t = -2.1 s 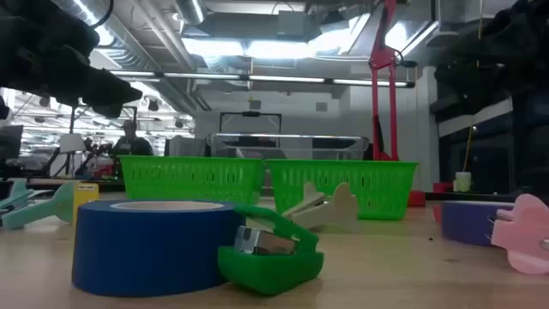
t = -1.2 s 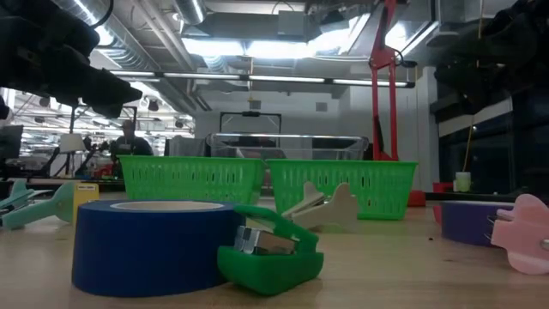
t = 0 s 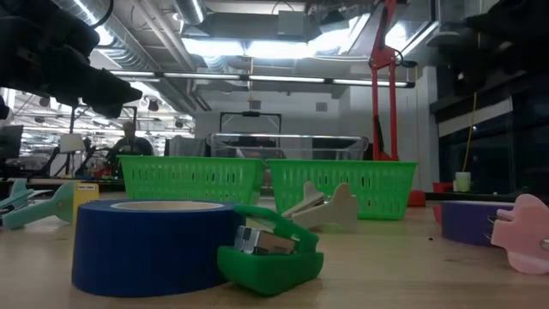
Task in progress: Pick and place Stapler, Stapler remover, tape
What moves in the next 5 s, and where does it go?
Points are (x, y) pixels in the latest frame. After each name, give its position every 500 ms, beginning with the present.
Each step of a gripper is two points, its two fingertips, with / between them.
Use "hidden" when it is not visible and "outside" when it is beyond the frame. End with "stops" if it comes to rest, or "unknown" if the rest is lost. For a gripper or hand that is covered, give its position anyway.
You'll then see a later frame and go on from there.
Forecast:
purple tape roll: (483, 223) (483, 223) (483, 223) (483, 223) (483, 223) (483, 223) (483, 223) (496, 220) (513, 216) (527, 150) (540, 84)
robot's right gripper: (465, 14)/(439, 41) outside/(390, 13) outside outside outside outside outside/(505, 176) outside/(512, 213) outside outside outside

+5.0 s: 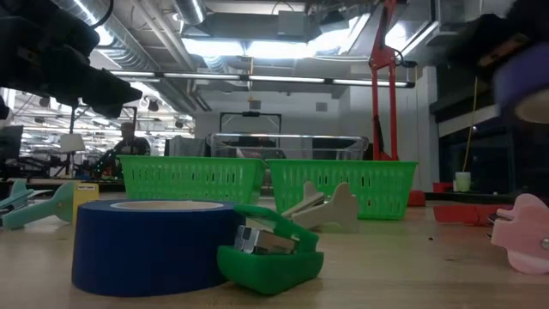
purple tape roll: (540, 84) (426, 79) (356, 112) (351, 158) (352, 187) (350, 197) stops
robot's right gripper: outside (405, 48)/(399, 58) (341, 90)/(341, 96) (346, 164)/(346, 165) (343, 171)/(343, 172) (340, 159)/(341, 166) (287, 57)/(292, 77) outside/(306, 12) outside/(533, 12) outside outside

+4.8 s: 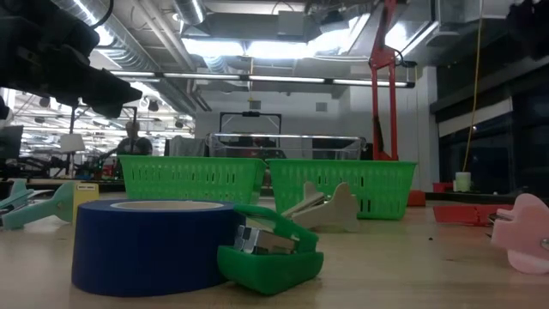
yellow tape roll: hidden hidden hidden hidden (495, 109) (433, 115) (371, 120) (346, 139) (346, 163) (346, 177) (346, 177)
robot's right gripper: outside outside outside outside (468, 90)/(469, 96) (382, 90)/(384, 95) (340, 97)/(340, 100) (334, 146)/(335, 147) (344, 152)/(346, 154) (342, 151)/(346, 155) (308, 107)/(313, 115)

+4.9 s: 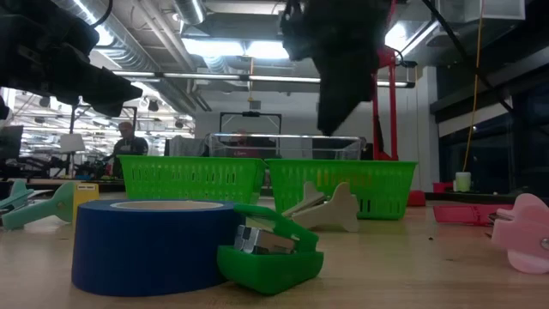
blue tape roll: (158, 247) (158, 247) (158, 247) (158, 247) (158, 247) (158, 247) (154, 243) (158, 235) (160, 233) (166, 231) (174, 227)
robot's right gripper: (320, 121)/(325, 127) (263, 49)/(270, 66) outside outside outside (167, 77)/(165, 107) (160, 191)/(156, 183) (149, 178)/(150, 170) (106, 95)/(117, 100) (160, 190)/(159, 179) (169, 231)/(167, 216)

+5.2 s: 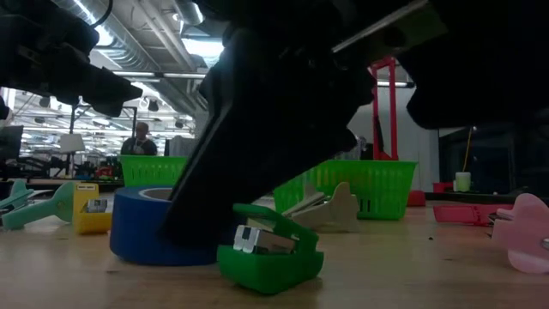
blue tape roll: (178, 226) (199, 100) (176, 2) (220, 67) (272, 118) (335, 123) (346, 133) (344, 145) (342, 152) stops
green stapler: (270, 251) (308, 259) stops
robot's left gripper: (140, 93)/(129, 86) (140, 93)/(129, 86) (140, 93)/(129, 86) (140, 93)/(129, 86) (140, 92)/(129, 86) (140, 93)/(129, 86) (140, 93)/(129, 86) (140, 92)/(129, 86) (140, 93)/(129, 86) (140, 93)/(129, 86) (144, 40)/(135, 20)
robot's right gripper: (181, 231)/(180, 227) (197, 64)/(193, 71) outside (214, 50)/(214, 55) (271, 107)/(269, 108) (330, 95)/(329, 97) (342, 140)/(340, 141) (333, 146)/(331, 147) (342, 146)/(339, 148) (317, 63)/(315, 74) (287, 2)/(287, 19)

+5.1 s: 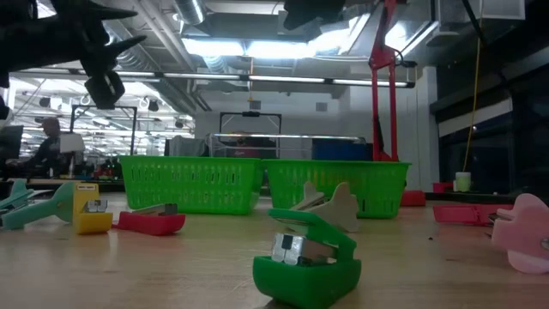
mint staple remover: (36, 204) (36, 204) (36, 204) (36, 204) (36, 204) (38, 205) (47, 206) (47, 206) (47, 206) (51, 206) (55, 206)
red tape roll: hidden hidden hidden hidden hidden hidden (3, 209) (3, 209) (1, 197) stops
robot's left gripper: (145, 36)/(137, 15) (136, 48)/(130, 29) outside outside outside outside outside outside outside outside outside
robot's right gripper: (288, 3)/(287, 20) (287, 3)/(287, 20) (288, 8)/(288, 23) (286, 15)/(287, 27) stops

